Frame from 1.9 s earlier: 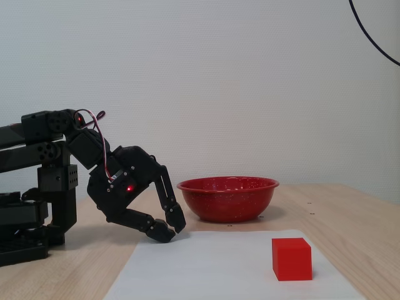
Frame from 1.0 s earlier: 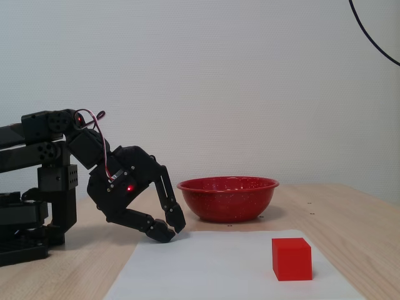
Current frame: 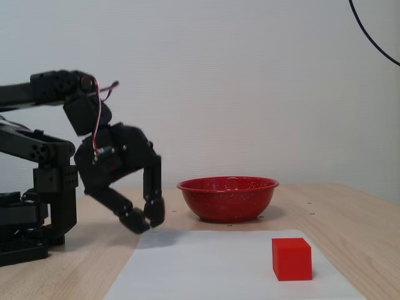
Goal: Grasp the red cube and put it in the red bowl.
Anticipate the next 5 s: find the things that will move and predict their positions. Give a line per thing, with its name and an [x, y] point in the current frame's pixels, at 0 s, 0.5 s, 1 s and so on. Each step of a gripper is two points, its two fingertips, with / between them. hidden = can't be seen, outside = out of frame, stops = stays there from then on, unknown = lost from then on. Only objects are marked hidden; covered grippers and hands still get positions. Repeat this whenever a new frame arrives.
black robot gripper: [147, 230]/[154, 227] [150, 202]/[157, 200] [183, 184]/[192, 182] [219, 185]/[232, 183] [242, 203]/[264, 198] [246, 226]/[288, 216] [250, 249]/[313, 234] [254, 264]/[324, 247] [261, 268]/[329, 249] [269, 273]/[321, 259] [271, 271]/[314, 263]

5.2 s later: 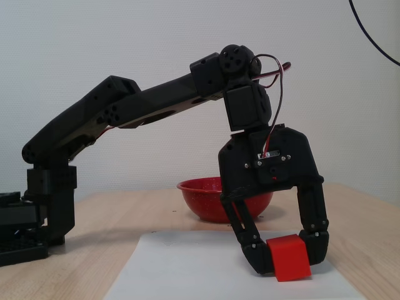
red cube: [289, 257] [276, 242] [241, 200] [238, 164] [243, 151] [233, 159] hidden hidden hidden hidden hidden
black robot gripper: [271, 271]/[312, 264] [258, 253]/[297, 247] [224, 211]/[261, 206] [223, 176]/[257, 167] [233, 164]/[257, 151] [223, 171]/[242, 158] [216, 180]/[234, 168] [216, 176]/[223, 172] [215, 167]/[221, 164] [213, 159]/[219, 155] [212, 157]/[217, 153]

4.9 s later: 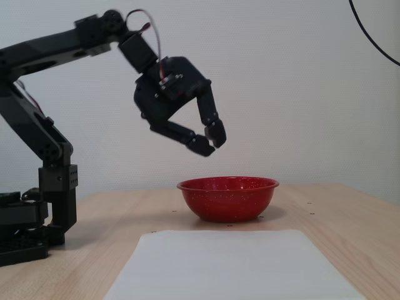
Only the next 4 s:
black robot gripper: [212, 152]/[217, 148] [211, 179]/[216, 174] [209, 207]/[214, 200] [183, 231]/[187, 227] [174, 236]/[179, 232] stops

